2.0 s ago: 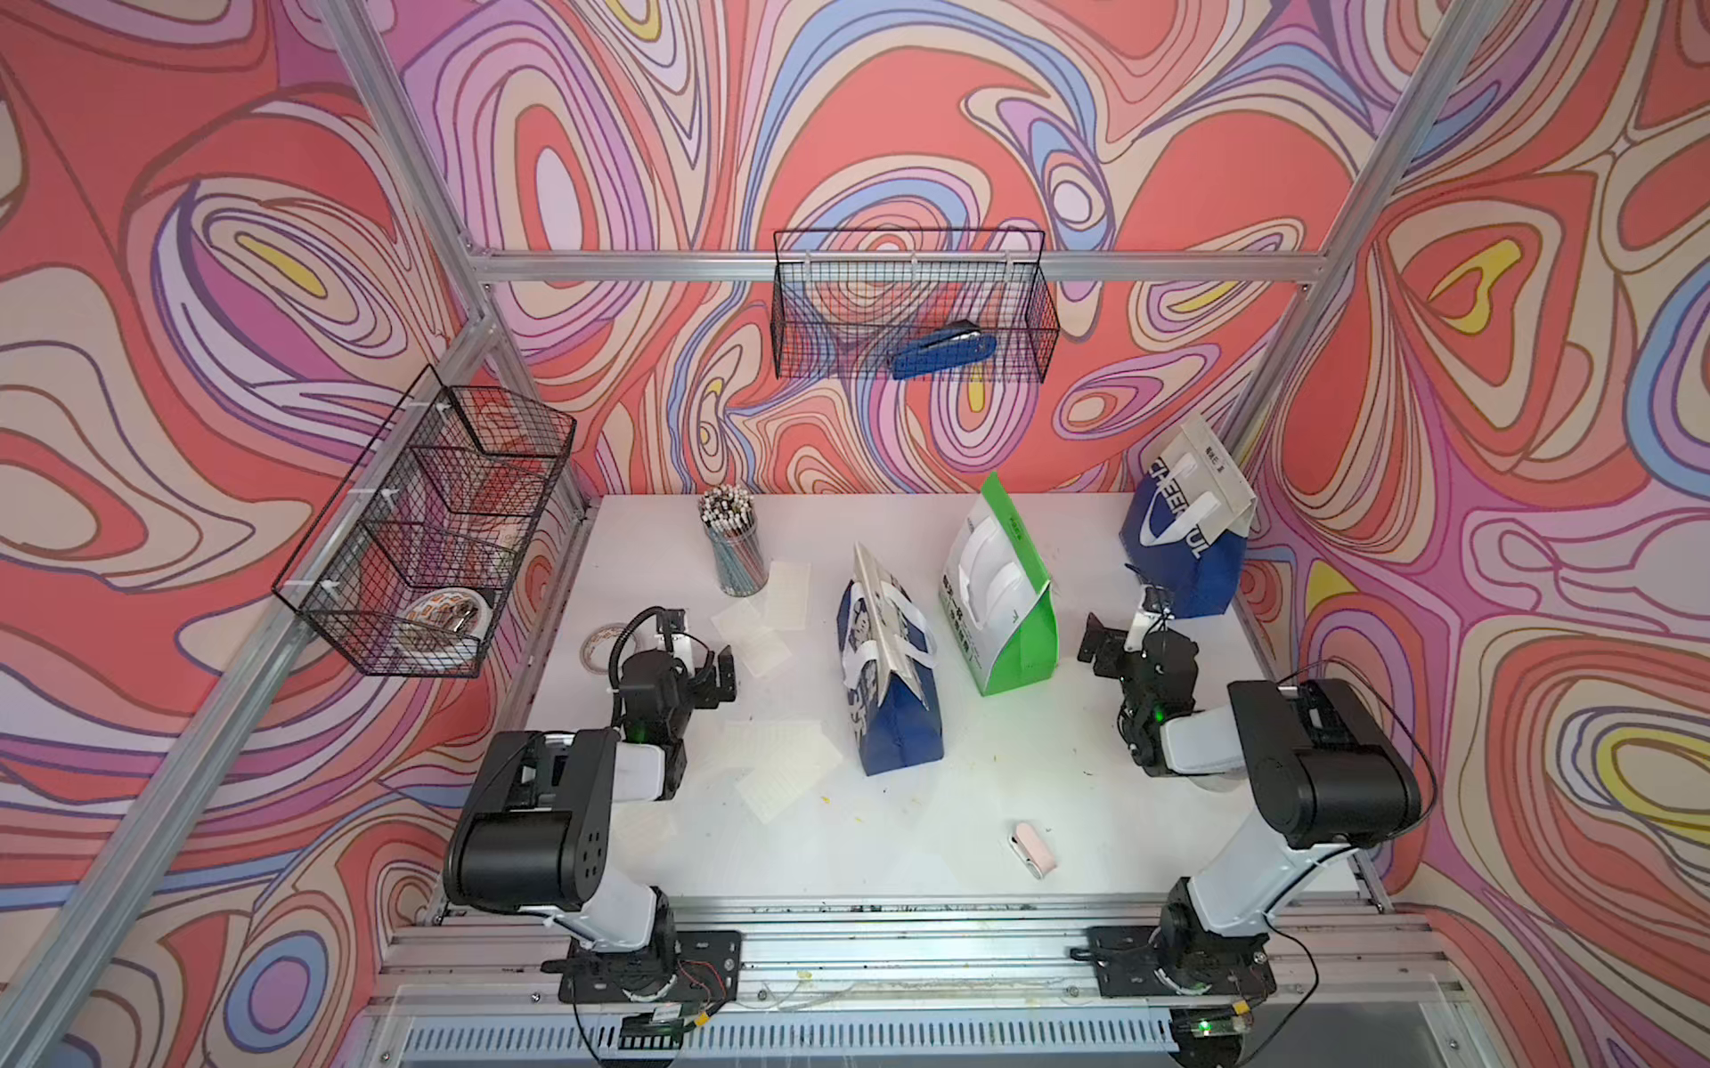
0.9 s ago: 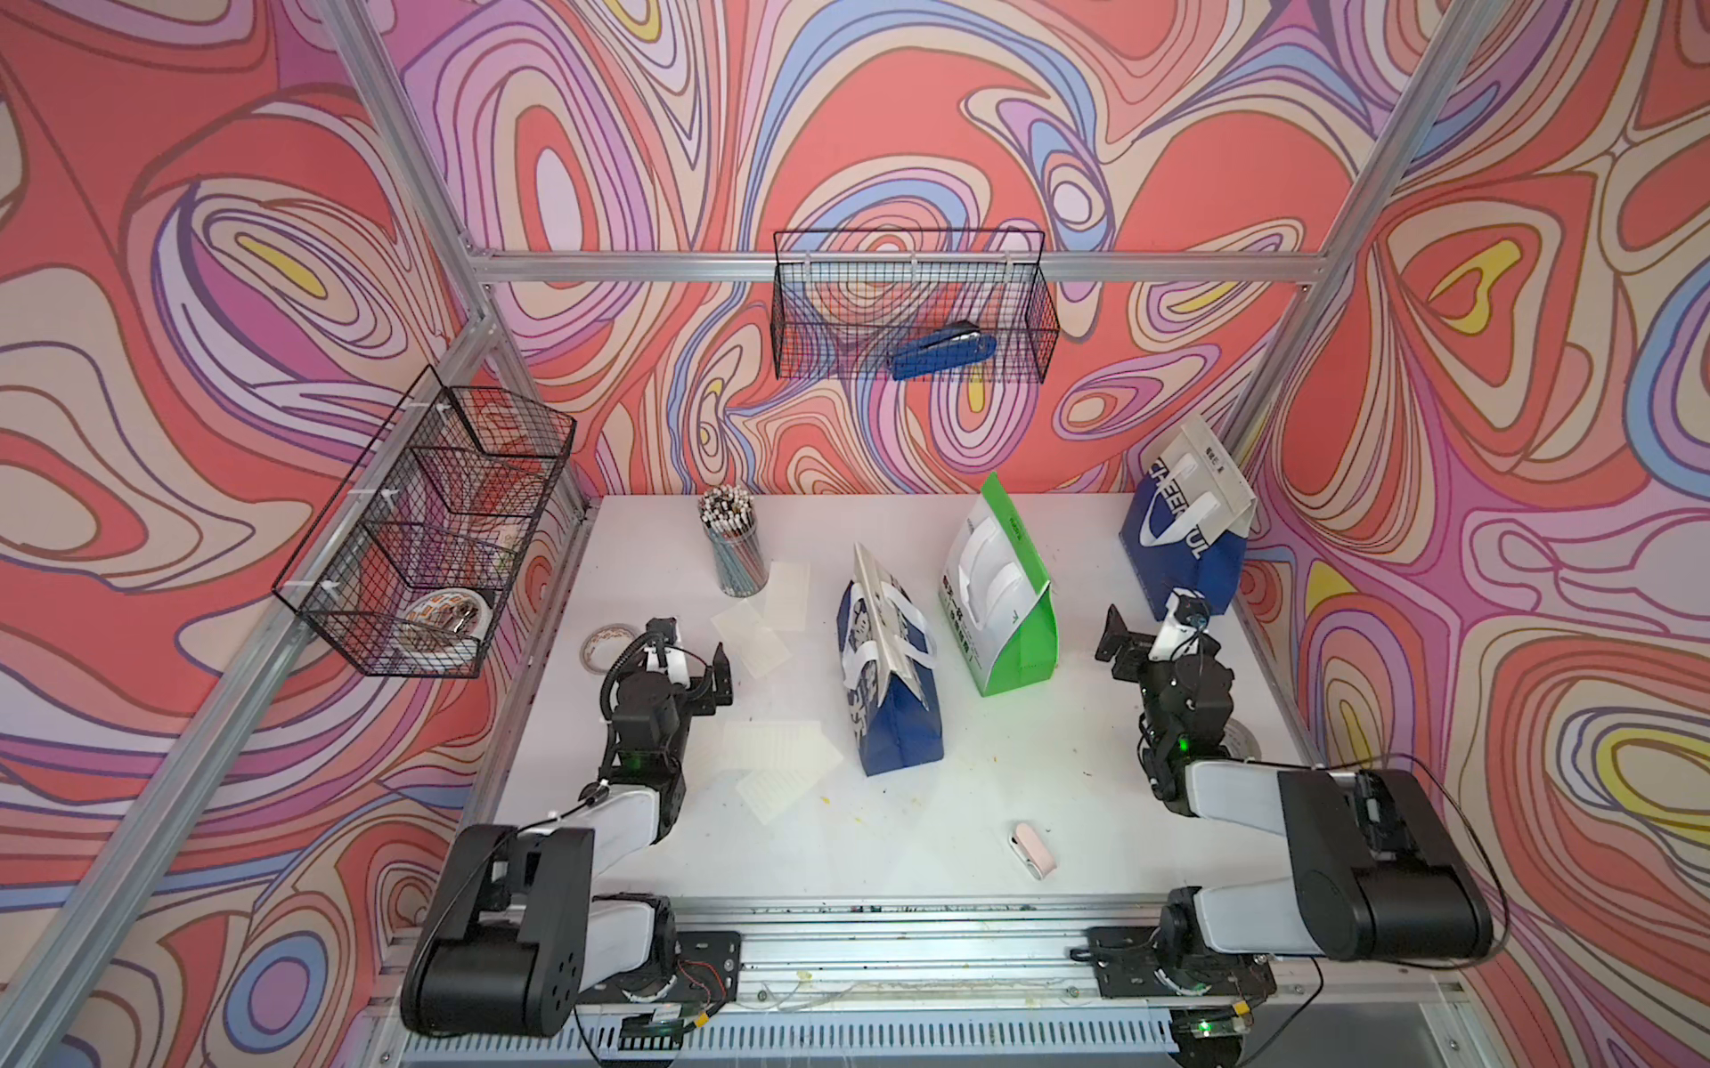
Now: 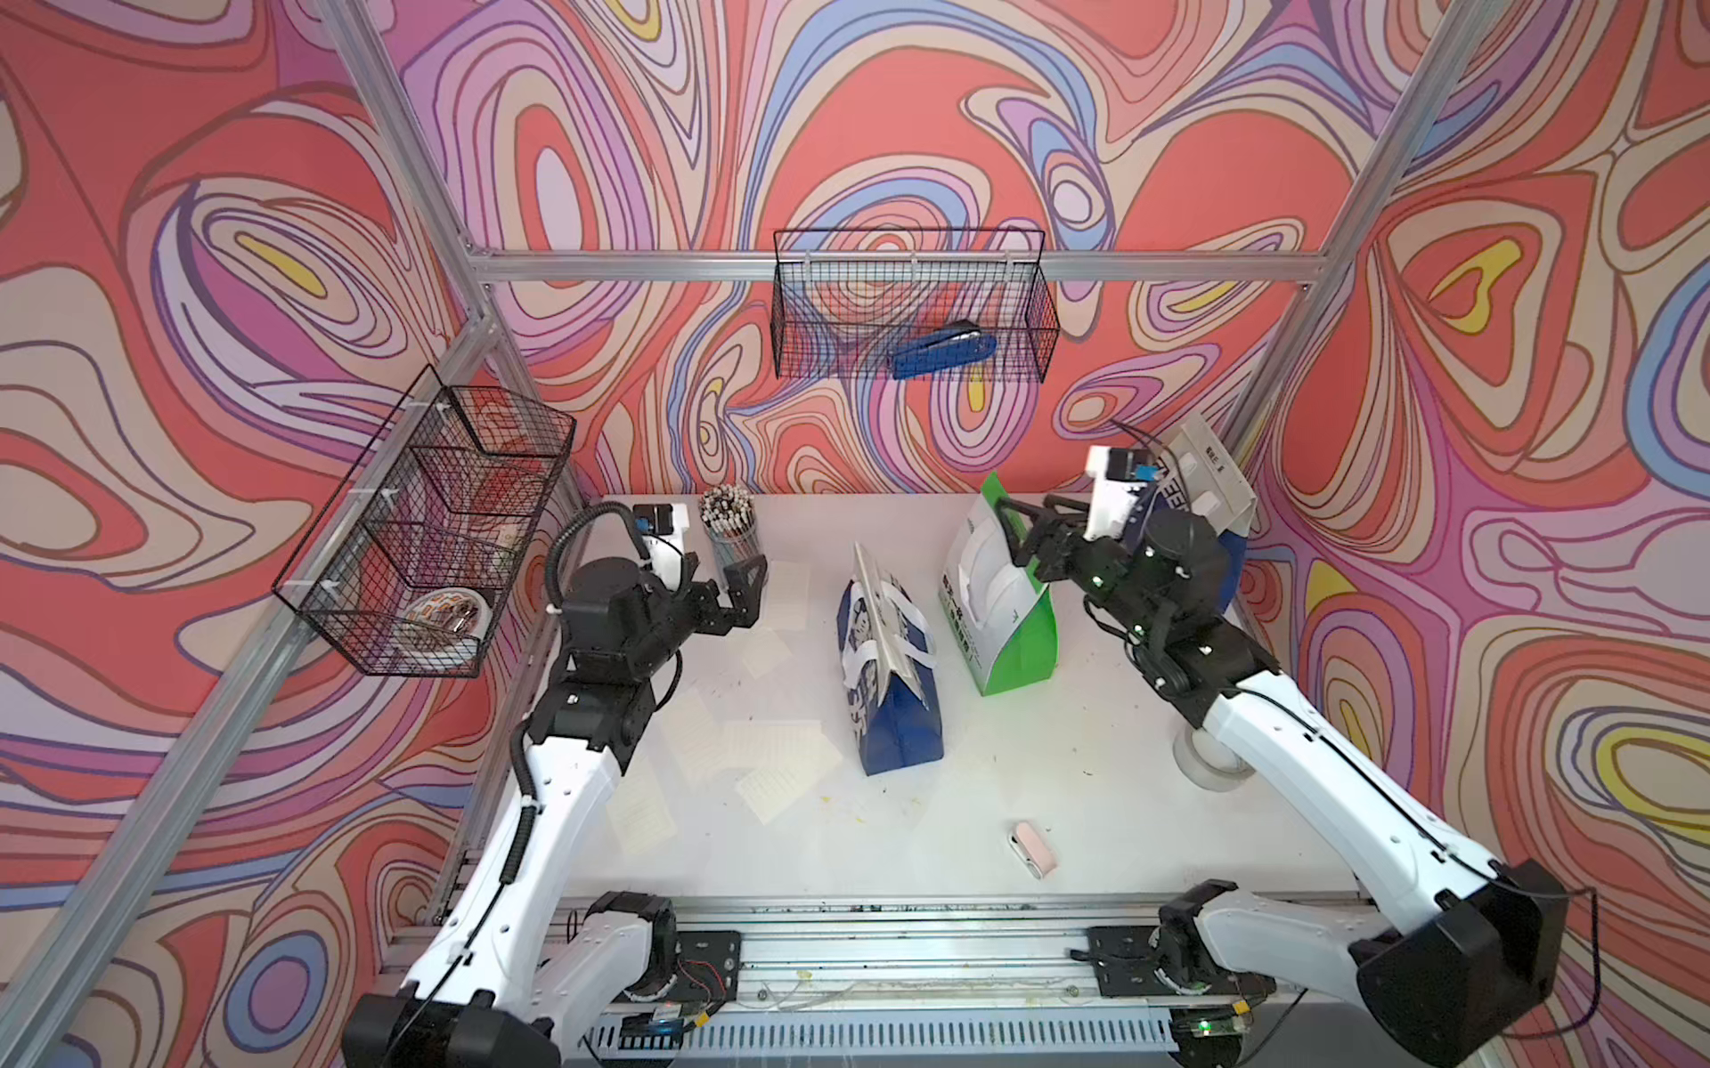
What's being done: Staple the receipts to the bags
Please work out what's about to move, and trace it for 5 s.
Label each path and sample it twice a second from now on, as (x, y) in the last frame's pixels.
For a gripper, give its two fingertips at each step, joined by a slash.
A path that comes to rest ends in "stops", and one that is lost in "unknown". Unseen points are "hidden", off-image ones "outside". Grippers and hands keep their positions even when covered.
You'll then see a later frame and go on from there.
robot's left gripper: (698, 556)/(763, 560) (692, 579)/(757, 575) (691, 587)/(756, 583) (690, 588)/(756, 585) (691, 592)/(756, 588) (693, 592)/(758, 588) (693, 591)/(757, 587) (711, 589)/(769, 598) (710, 609)/(771, 619) (659, 679)/(721, 654) (646, 744)/(690, 706)
robot's right gripper: (999, 502)/(1043, 500) (843, 612)/(875, 597) (876, 615)/(893, 608) (880, 612)/(921, 596) (849, 614)/(894, 601) (867, 614)/(894, 606) (888, 607)/(889, 606) (894, 598)/(894, 596) (895, 595)/(895, 572) (845, 649)/(836, 590) (777, 820)/(757, 761)

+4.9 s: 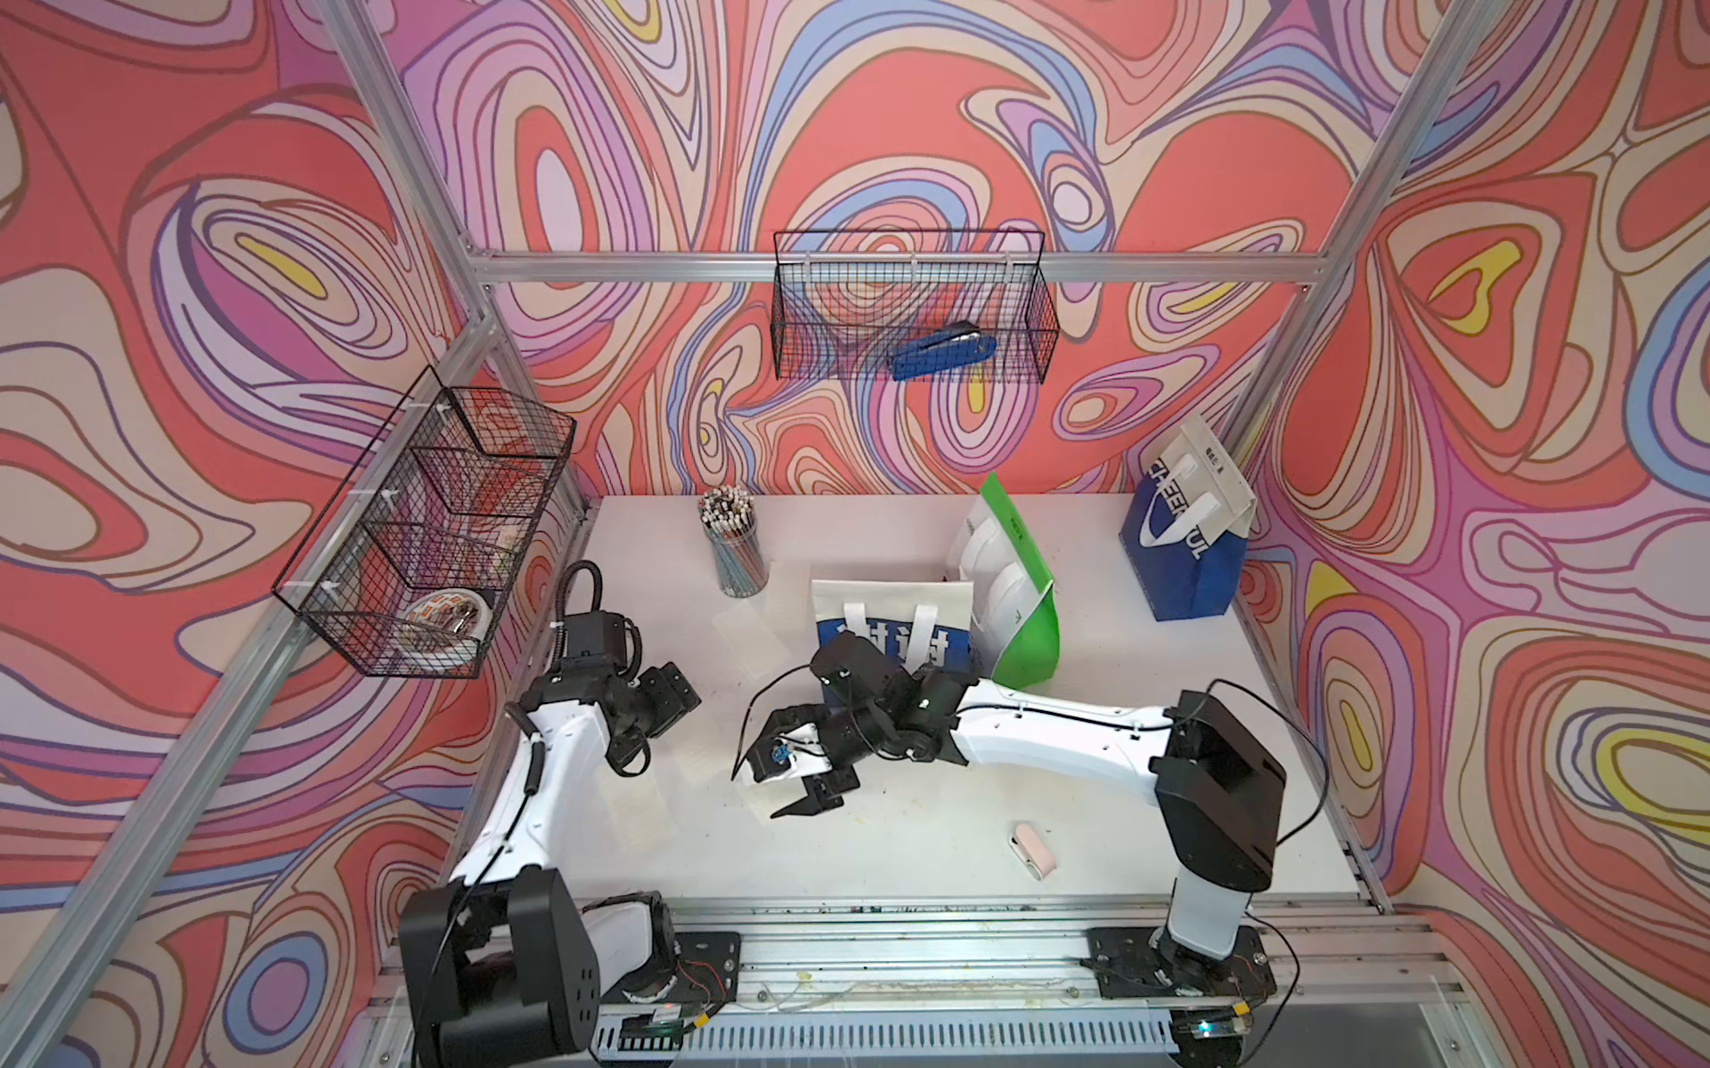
cream paper receipt: (788, 772) (788, 772) (788, 772) (788, 772) (789, 772) (794, 773) (800, 774) (808, 776) (820, 779) stops
robot's left gripper: (643, 738)/(690, 697) (657, 750)/(693, 719) (658, 757)/(688, 729) (669, 760)/(679, 751) (631, 739)/(645, 726) (639, 738)/(655, 722) (685, 759)/(701, 743) (691, 765)/(705, 751) (654, 751)/(669, 736) (654, 752)/(668, 736) (646, 731)/(671, 707)
robot's right gripper: (773, 813)/(752, 753) (763, 810)/(758, 754) (722, 792)/(727, 738) (711, 786)/(714, 732) (679, 748)/(683, 711) (717, 773)/(718, 747) (765, 821)/(759, 788) (754, 820)/(742, 769) (743, 819)/(729, 771) (753, 807)/(747, 784) (763, 799)/(762, 791)

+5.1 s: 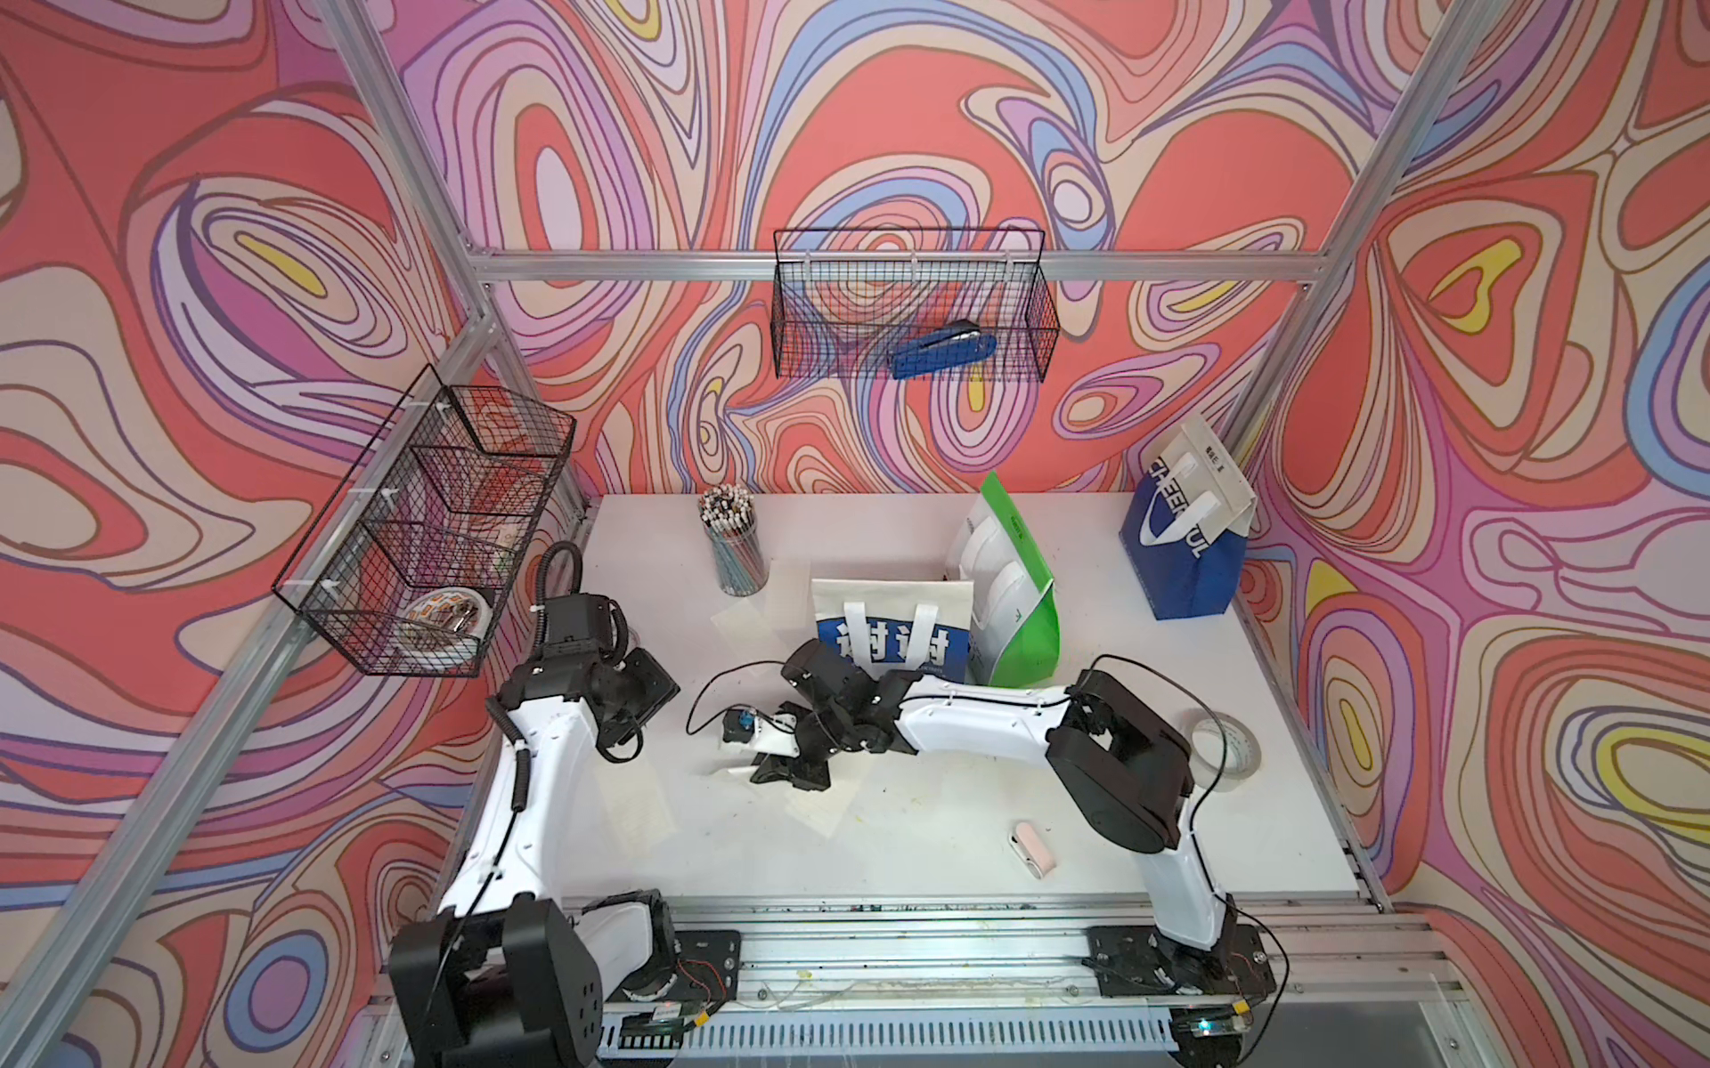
white paper receipt: (751, 769) (735, 710) (721, 716) (724, 717) (727, 718) (728, 710) (752, 670) (781, 648) (818, 654) (855, 659) (860, 657)
robot's left gripper: (643, 713)/(671, 686) (670, 724)/(694, 685) (684, 728)/(699, 692) (692, 722)/(697, 706) (699, 723)/(707, 700) (710, 714)/(711, 712) (726, 652)/(726, 651) (776, 613)/(776, 614) (838, 625)/(838, 626) (829, 591)/(839, 640) (802, 591)/(840, 628)
robot's right gripper: (754, 781)/(754, 773) (738, 716)/(740, 709) (723, 726)/(725, 719) (720, 733)/(722, 725) (725, 741)/(727, 733) (724, 729)/(725, 720) (756, 745)/(762, 702) (816, 686)/(840, 625) (826, 682)/(831, 650) (836, 662)/(837, 661) (846, 658)/(846, 658)

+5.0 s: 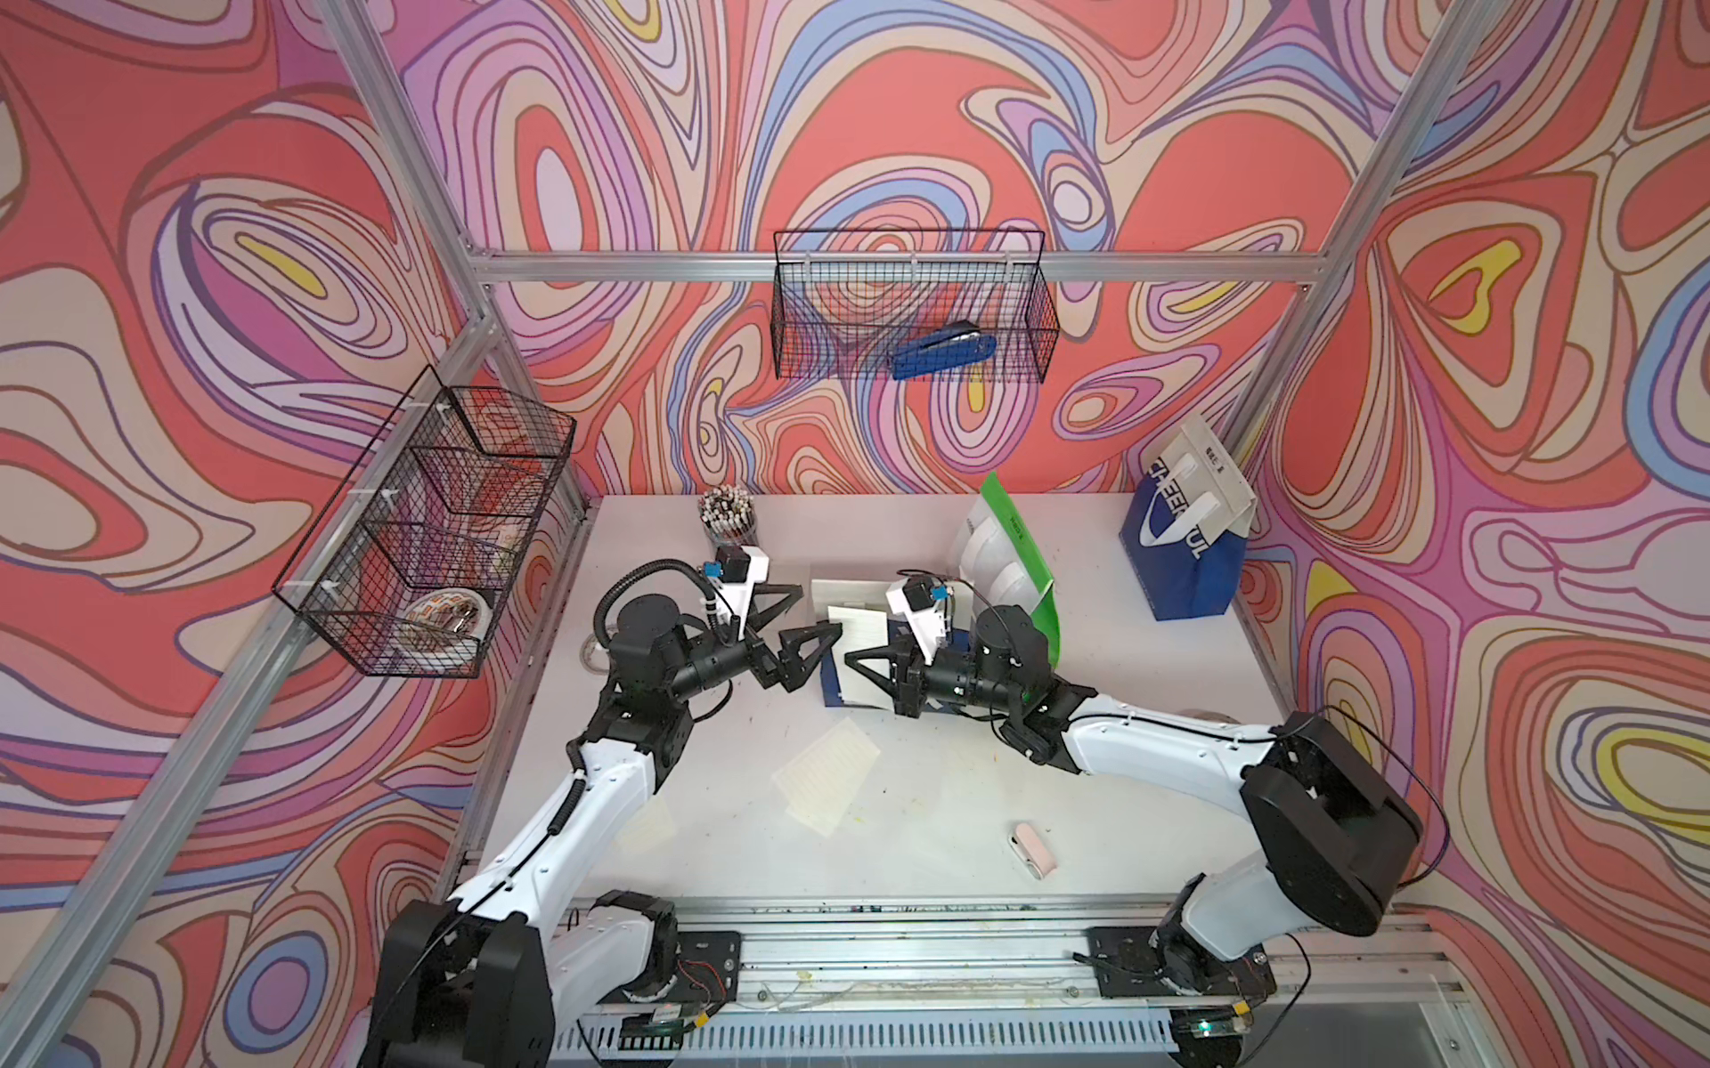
robot's left gripper: (802, 591)/(840, 628) (799, 574)/(838, 613) (838, 582)/(843, 592) (851, 621)/(852, 623) (846, 607)/(859, 639) (844, 598)/(859, 627) (851, 601)/(857, 612) stops
robot's right gripper: (846, 658)/(846, 658) (837, 644)/(838, 644) (858, 631)/(858, 630) (877, 640)/(877, 639) (874, 641)/(874, 640) (868, 643)/(868, 643) (862, 633)/(862, 633) stops

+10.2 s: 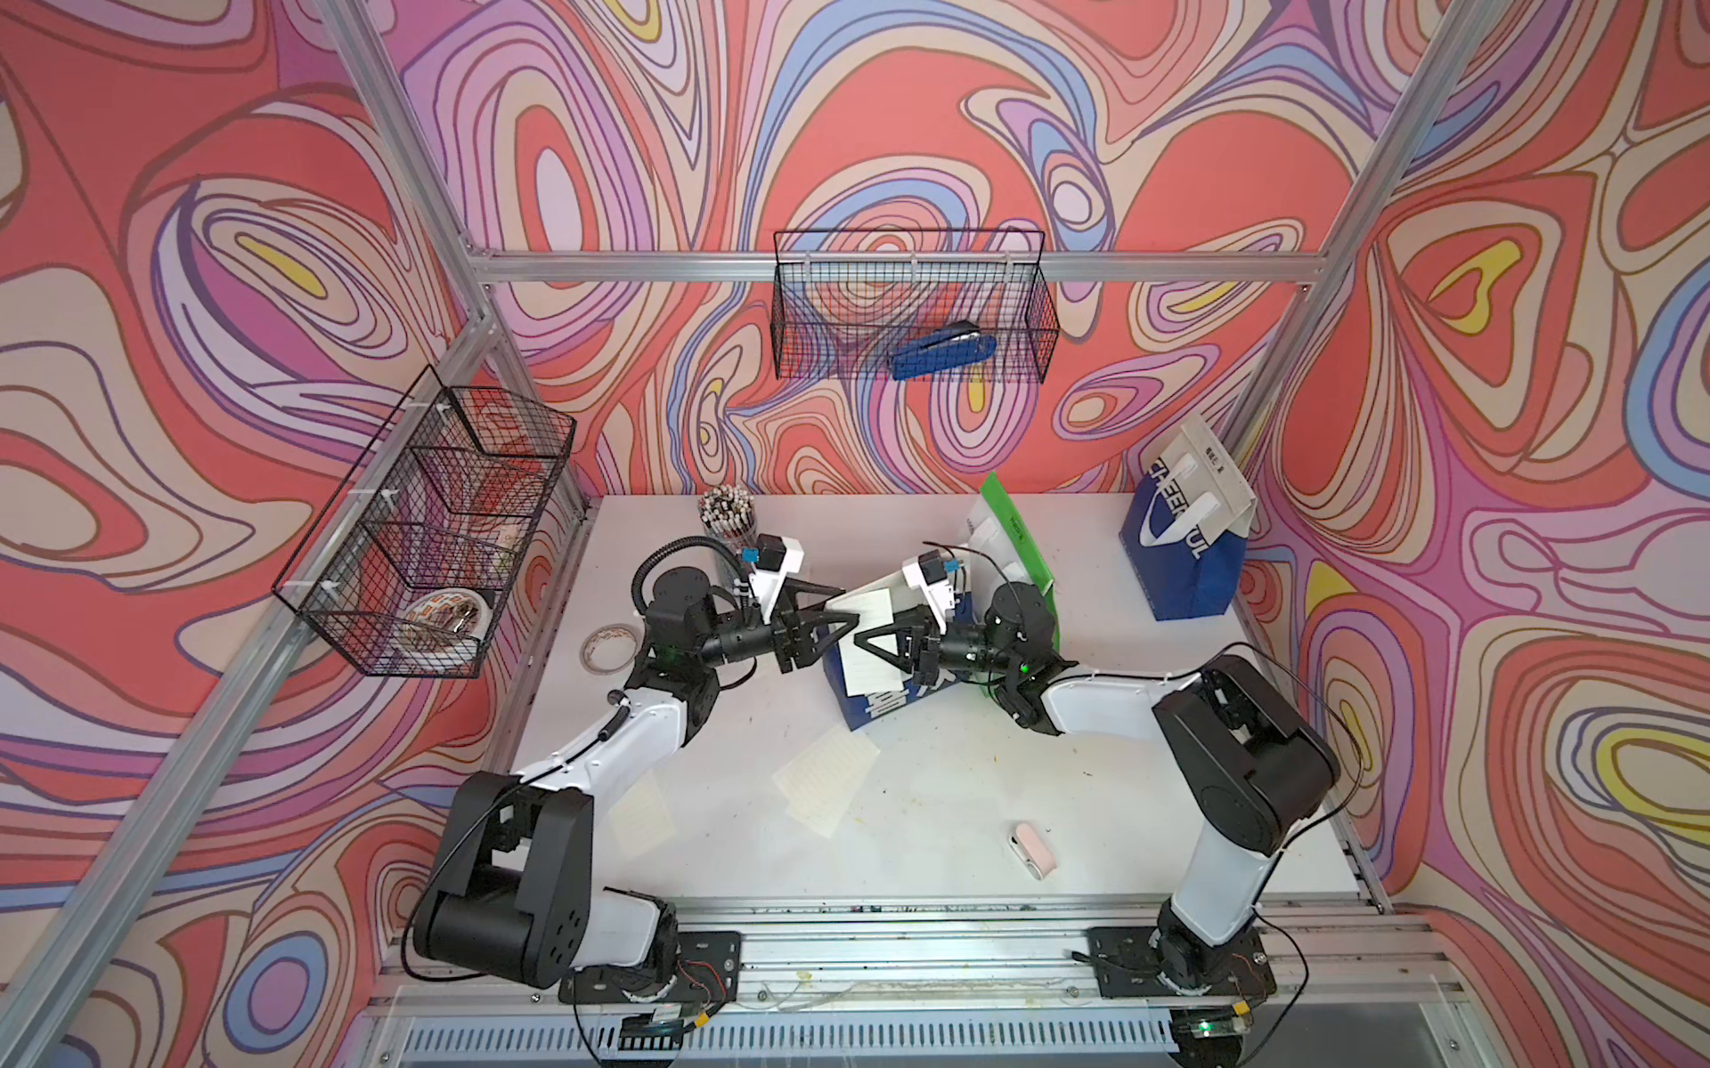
white paper receipt: (868, 643) (868, 643) (868, 643) (868, 643) (868, 643) (867, 643) (861, 641) (853, 639) (845, 633) stops
small pink stapler: (1031, 849) (1031, 849) (1031, 849) (1031, 849) (1031, 849) (1031, 849) (1031, 849) (1032, 849) (1033, 851) (1032, 838) (1029, 814)
robot's left gripper: (846, 596)/(858, 620) (848, 601)/(856, 618) (847, 600)/(857, 619) (848, 601)/(857, 619) (849, 603)/(855, 616) (850, 611)/(850, 612) (842, 608)/(843, 609) (837, 607)/(838, 608) (821, 597)/(822, 598) stops
robot's right gripper: (855, 638)/(855, 638) (854, 639)/(854, 639) (855, 639)/(855, 638) (855, 638)/(855, 637) (855, 636)/(855, 636) (859, 634)/(861, 628) (915, 649)/(932, 634) (987, 794)/(992, 753) (1023, 852)/(1023, 805) (1030, 866)/(1029, 825) (1016, 823)/(1014, 808)

